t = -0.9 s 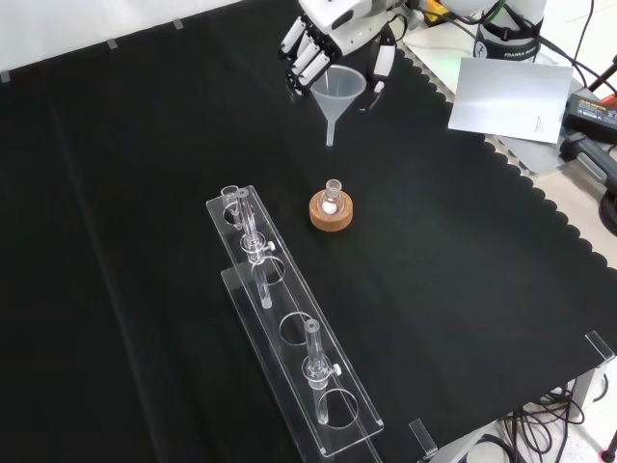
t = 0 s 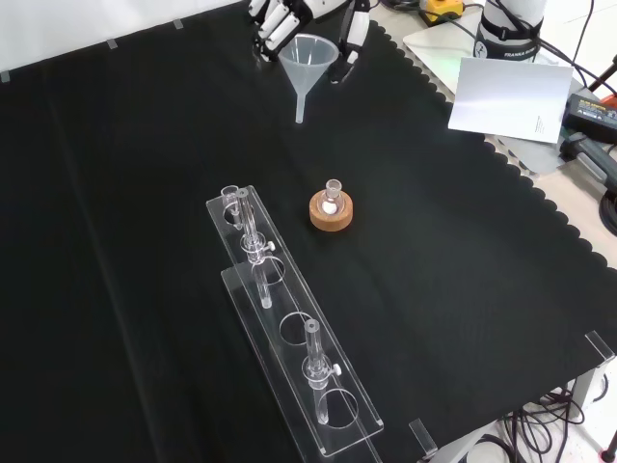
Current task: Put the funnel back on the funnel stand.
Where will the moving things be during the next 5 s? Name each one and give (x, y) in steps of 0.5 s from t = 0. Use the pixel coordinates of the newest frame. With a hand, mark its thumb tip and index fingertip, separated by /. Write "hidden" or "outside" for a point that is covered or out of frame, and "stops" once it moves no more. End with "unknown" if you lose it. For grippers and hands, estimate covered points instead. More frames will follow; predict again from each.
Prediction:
translucent plastic funnel: (307, 67) (288, 81) (269, 95) (262, 113) (255, 132) (249, 147) (242, 161) (240, 169) (239, 175) (236, 194) (235, 200)
five-fingered robot hand: (335, 80)/(265, 63) (318, 94)/(245, 78) (301, 108)/(225, 94) (295, 127)/(217, 117) (288, 147)/(210, 140) (283, 161)/(205, 157) (277, 175)/(200, 174) (275, 182)/(198, 183) (275, 187)/(198, 190) (284, 193)/(189, 197) (295, 168)/(195, 165)

